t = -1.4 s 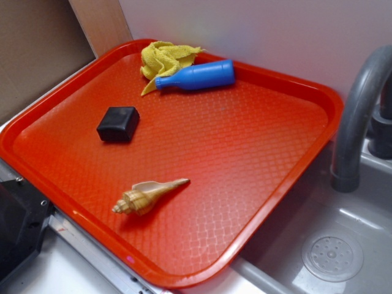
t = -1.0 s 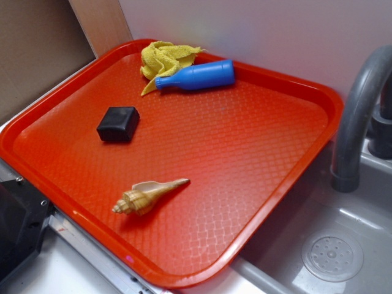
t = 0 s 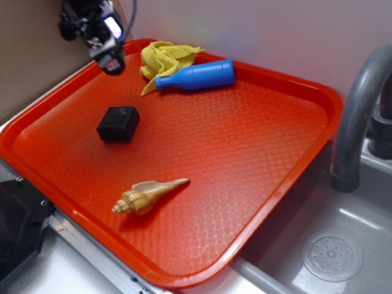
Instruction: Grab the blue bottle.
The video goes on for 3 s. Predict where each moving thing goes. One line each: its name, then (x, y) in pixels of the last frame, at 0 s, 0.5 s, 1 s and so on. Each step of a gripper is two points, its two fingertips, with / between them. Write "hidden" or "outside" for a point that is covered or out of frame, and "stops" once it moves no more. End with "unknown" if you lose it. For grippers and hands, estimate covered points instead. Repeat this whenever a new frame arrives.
blue bottle: (199, 76) (199, 76) (202, 74) (204, 71) (176, 48) (140, 19) (118, 2)
yellow cloth: (166, 61) (166, 62) (168, 62) (169, 61) (146, 59) (118, 57) (100, 55)
robot's right gripper: (118, 30)/(122, 56) (164, 48)/(167, 72) (197, 68)/(197, 91) (204, 72)/(202, 92) (198, 64)/(195, 83) (139, 22)/(148, 38) outside/(104, 6)

